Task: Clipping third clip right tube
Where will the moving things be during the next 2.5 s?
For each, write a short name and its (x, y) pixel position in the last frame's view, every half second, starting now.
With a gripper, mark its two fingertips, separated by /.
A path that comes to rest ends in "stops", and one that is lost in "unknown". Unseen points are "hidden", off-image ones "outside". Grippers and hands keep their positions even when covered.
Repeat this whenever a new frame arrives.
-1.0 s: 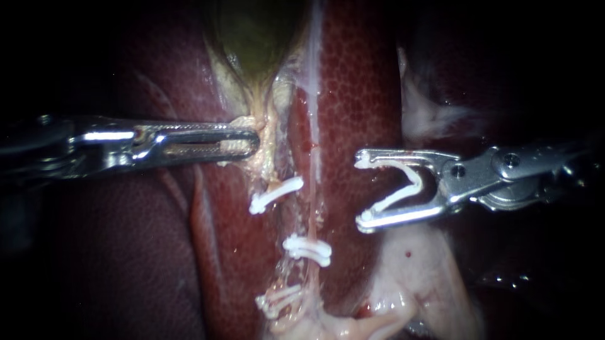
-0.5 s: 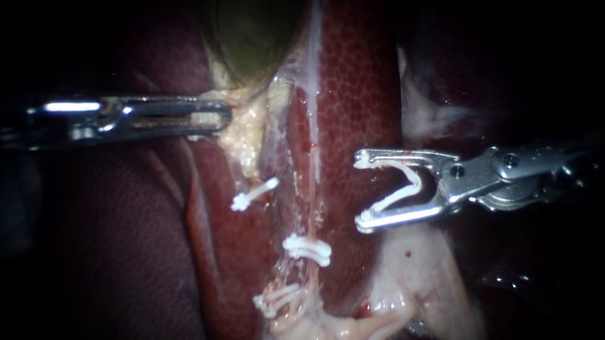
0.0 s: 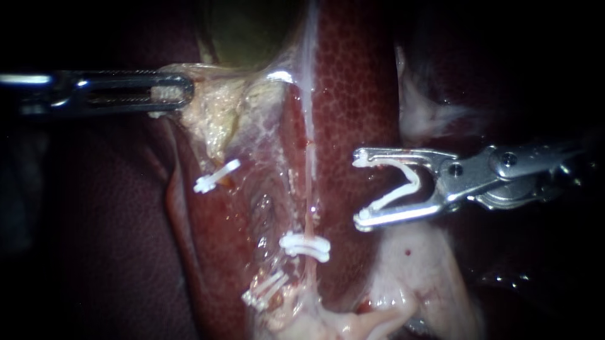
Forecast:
white surgical clip: (390, 184) (364, 194) (340, 210) (316, 216) (304, 218) (301, 220)
right gripper: (355, 154)/(357, 223) (336, 168)/(333, 229) (315, 188)/(311, 240) (292, 198)/(288, 243) (281, 205)/(277, 236) (278, 214)/(275, 227)

